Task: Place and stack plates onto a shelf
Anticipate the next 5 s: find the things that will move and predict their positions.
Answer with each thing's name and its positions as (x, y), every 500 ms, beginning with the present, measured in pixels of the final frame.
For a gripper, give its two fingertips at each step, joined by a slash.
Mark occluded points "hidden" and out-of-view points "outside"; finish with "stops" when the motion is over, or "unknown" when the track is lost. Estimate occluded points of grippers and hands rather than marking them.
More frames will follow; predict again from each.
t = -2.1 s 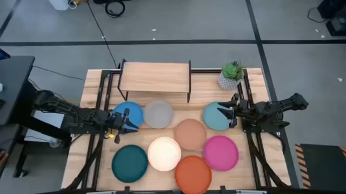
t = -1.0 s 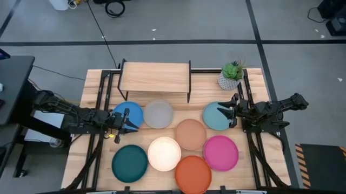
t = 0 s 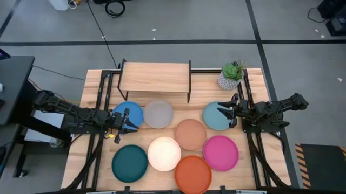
robot's left gripper: (139, 129)/(138, 131) (139, 129)/(138, 131) (139, 129)/(138, 131) (139, 128)/(138, 130) (137, 126)/(137, 128) (137, 126)/(136, 128) (131, 124)/(129, 127) (135, 119)/(134, 122) (136, 125)/(135, 127) (134, 134)/(133, 137) (135, 134)/(134, 136)
robot's right gripper: (217, 108)/(217, 103) (217, 108)/(217, 103) (217, 108)/(217, 103) (217, 108)/(217, 103) (217, 108)/(217, 103) (218, 106)/(219, 102) (221, 104)/(220, 100) (226, 101)/(225, 97) (211, 107)/(211, 103) (196, 116)/(196, 111) (193, 123)/(194, 118)

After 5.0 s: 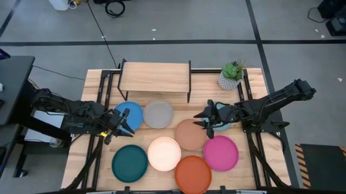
light blue plate: (218, 116) (218, 116) (218, 116) (218, 116) (218, 115) (218, 113) (215, 110) (207, 92) (185, 80) (171, 78) (172, 77)
robot's left gripper: (135, 134)/(134, 136) (143, 121)/(142, 127) (144, 120)/(142, 128) (143, 121)/(142, 128) (143, 123)/(141, 130) (143, 123)/(141, 130) (143, 122)/(141, 130) (143, 122)/(142, 129) (143, 119)/(142, 126) (137, 117)/(137, 124) (137, 117)/(137, 124)
robot's right gripper: (193, 123)/(194, 118) (205, 123)/(207, 118) (210, 128)/(212, 123) (210, 128)/(212, 123) (211, 129)/(213, 124) (213, 127)/(214, 126) (212, 123)/(212, 123) (206, 108)/(206, 107) (187, 95)/(187, 95) (175, 94)/(175, 93) (178, 93)/(178, 91)

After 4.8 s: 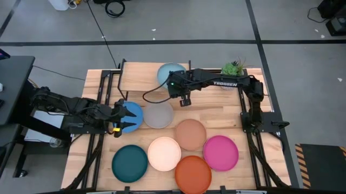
peach plate: (190, 134) (190, 134) (190, 134) (190, 134) (191, 134) (192, 133) (193, 132) (190, 119) (183, 99) (172, 81) (171, 77)
robot's right gripper: (177, 92)/(177, 91) (179, 93)/(179, 89) (187, 116)/(187, 111) (196, 127)/(196, 123) (197, 121)/(198, 117) (197, 120)/(197, 118) (197, 118)/(197, 118) (196, 111)/(196, 111) (191, 83)/(191, 83) (179, 66)/(179, 66) (181, 65)/(182, 64)

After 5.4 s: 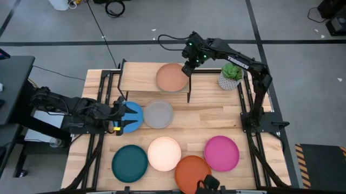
bright blue plate: (128, 116) (128, 116) (128, 116) (128, 116) (129, 117) (133, 120) (140, 98) (142, 77) (139, 77) stops
robot's left gripper: (138, 113)/(138, 121) (135, 118)/(135, 125) (135, 123)/(136, 130) (132, 126)/(134, 132) (131, 130)/(131, 132) (133, 133)/(133, 133) (142, 114)/(142, 114) (145, 91)/(145, 91) (139, 93)/(139, 93) (139, 89)/(140, 92) (149, 108)/(149, 114)
robot's right gripper: (184, 69)/(186, 67) (186, 88)/(187, 85) (187, 113)/(188, 110) (179, 118)/(180, 115) (180, 118)/(181, 115) (182, 121)/(183, 118) (185, 122)/(186, 119) stops

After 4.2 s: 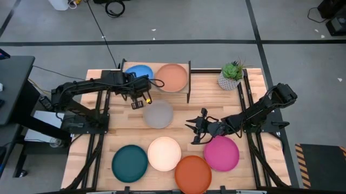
dark teal plate: (130, 163) (130, 163) (130, 163) (130, 163) (130, 163) (129, 167) (134, 135) (140, 94) (140, 73) (138, 74) (137, 78)
robot's left gripper: (139, 92)/(139, 93) (142, 88)/(143, 94) (143, 125)/(143, 131) (136, 143)/(136, 149) (136, 145)/(136, 149) (132, 150)/(132, 150) (139, 123)/(139, 123) (133, 76)/(133, 76) (126, 65)/(126, 65) (124, 66)/(125, 66) (126, 50)/(129, 53)

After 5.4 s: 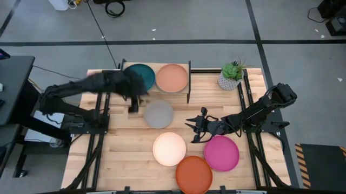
grey plate: (158, 114) (158, 114) (158, 114) (162, 112) (172, 91) (173, 75) stops
cream plate: (169, 149) (169, 149) (169, 149) (169, 149) (169, 149) (169, 149) (169, 149) (169, 149) (169, 149) (169, 149) (164, 144)
robot's left gripper: (150, 95)/(149, 101) (154, 125)/(152, 131) (152, 127)/(152, 130) (153, 128)/(153, 128) (167, 108)/(167, 108) (170, 88)/(170, 89) (170, 83)/(169, 90) (170, 109)/(168, 115) (159, 149)/(156, 154) (157, 156)/(154, 161) (155, 156)/(154, 157)

